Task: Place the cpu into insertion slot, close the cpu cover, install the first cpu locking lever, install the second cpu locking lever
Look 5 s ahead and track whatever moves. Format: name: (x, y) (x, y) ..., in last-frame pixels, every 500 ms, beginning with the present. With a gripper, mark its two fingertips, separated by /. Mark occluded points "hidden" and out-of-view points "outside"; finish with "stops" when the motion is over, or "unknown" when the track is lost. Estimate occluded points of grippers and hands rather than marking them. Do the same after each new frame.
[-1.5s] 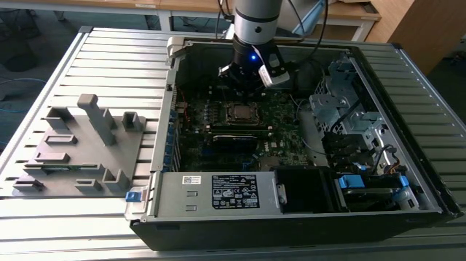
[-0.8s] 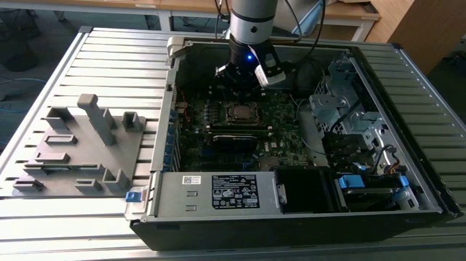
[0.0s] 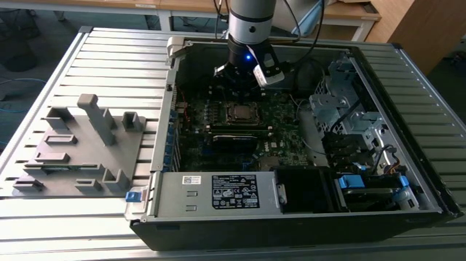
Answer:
gripper: (241, 102)/(241, 102) (241, 102)/(241, 102) (241, 102)/(241, 102) (238, 102)/(238, 102) (234, 102)/(234, 102) (232, 102)/(232, 102) (232, 102)/(232, 102) (232, 101)/(232, 101) (232, 100)/(232, 100) (232, 100)/(232, 100) (228, 100)/(228, 100)

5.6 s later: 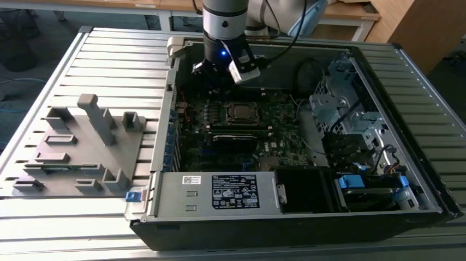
gripper: (224, 100)/(224, 100) (223, 100)/(223, 100) (223, 100)/(223, 100) (222, 99)/(222, 99) (221, 98)/(221, 98) (221, 96)/(221, 96) (220, 94)/(220, 94) (219, 92)/(219, 92) (218, 91)/(218, 91) stops

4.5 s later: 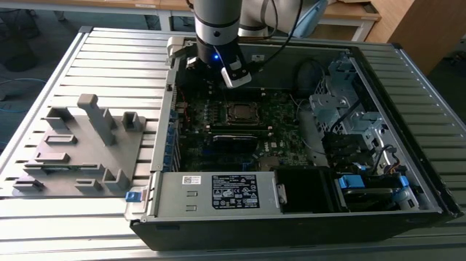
metal CPU locking lever: (223, 93) (224, 92) (226, 93) (230, 94) (235, 95) stops
gripper: (218, 89)/(218, 89) (218, 89)/(218, 89) (220, 89)/(219, 89) (223, 89)/(223, 89) (227, 89)/(227, 89) (231, 89)/(230, 89) (231, 89)/(231, 89) (231, 90)/(231, 90) (231, 92)/(231, 92) (233, 92)/(233, 92) (235, 92)/(235, 92)

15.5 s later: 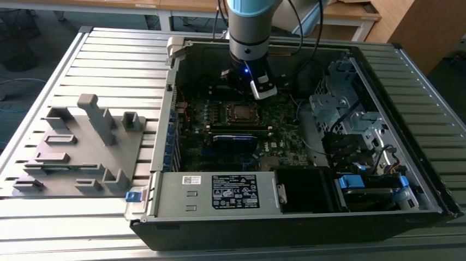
metal CPU locking lever: (240, 102) (240, 102) (240, 98) (240, 97) (240, 96) (239, 95) (239, 94) stops
gripper: (247, 97)/(247, 97) (247, 97)/(247, 97) (246, 96)/(246, 96) (246, 96)/(246, 96) (246, 95)/(246, 95) (246, 92)/(246, 92) (247, 89)/(247, 89) (247, 86)/(247, 86) (247, 84)/(247, 84) stops

